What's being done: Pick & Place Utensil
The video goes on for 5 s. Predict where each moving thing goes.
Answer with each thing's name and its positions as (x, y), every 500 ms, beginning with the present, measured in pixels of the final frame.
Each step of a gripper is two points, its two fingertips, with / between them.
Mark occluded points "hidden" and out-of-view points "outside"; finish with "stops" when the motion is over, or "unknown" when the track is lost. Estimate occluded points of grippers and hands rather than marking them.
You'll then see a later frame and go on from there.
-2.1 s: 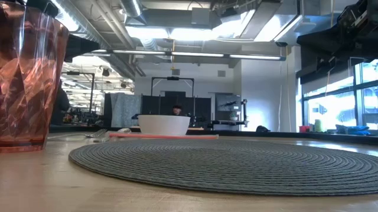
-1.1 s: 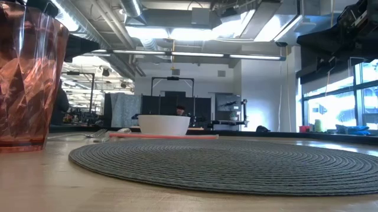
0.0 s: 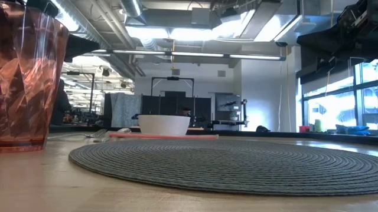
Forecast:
robot's right gripper: (301, 43)/(300, 44) (301, 43)/(300, 44) (301, 43)/(300, 44) (301, 43)/(300, 44) (301, 43)/(300, 44) (300, 39)/(300, 40) (276, 45)/(275, 45) (207, 65)/(207, 65) (185, 99)/(184, 99) (179, 108)/(177, 106) (182, 115)/(180, 114)

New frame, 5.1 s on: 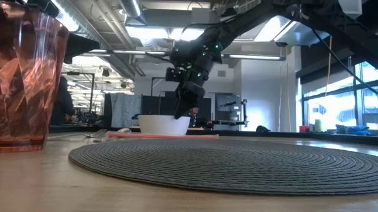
white bowl: (164, 125) (175, 108) (186, 91) (200, 88) (216, 103) (232, 119) (238, 126) stops
robot's right gripper: (182, 118)/(181, 117) (184, 123)/(184, 123) (191, 113)/(191, 113) (224, 47)/(224, 47) (261, 81)/(260, 81) (251, 114)/(251, 114) (260, 114)/(254, 115) outside/(226, 15) (272, 6)/(271, 7) (293, 30)/(293, 30) (296, 36)/(295, 36)

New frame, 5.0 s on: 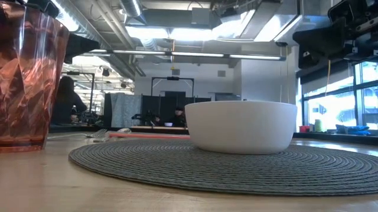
robot's left gripper: (99, 46)/(99, 45) (99, 46)/(99, 45) (99, 46)/(99, 45) (97, 35)/(97, 34) (95, 24)/(95, 24) outside outside outside outside outside (14, 11)/outside
robot's right gripper: (296, 36)/(295, 36) (298, 32)/(298, 32) (298, 27)/(298, 27) (299, 26)/(298, 27) (298, 28)/(298, 28) (298, 33)/(298, 33) (299, 39)/(298, 40) (299, 38)/(298, 39) (299, 40)/(298, 41) stops

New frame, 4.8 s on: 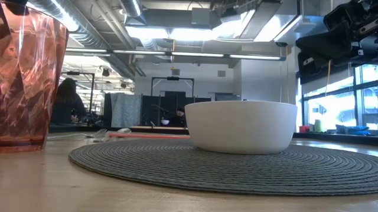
pink faceted cup: (25, 77) (26, 77) (50, 67) (153, 29) (229, 33) (242, 73) (245, 94) (250, 99) (258, 102) (261, 102) (261, 102)
robot's left gripper: (14, 10)/outside (19, 27)/outside (13, 19)/(11, 18) outside outside (238, 49)/(238, 49) (232, 69)/(232, 69) (236, 77)/(235, 77) (244, 68)/(242, 69) (231, 22)/(228, 22) outside

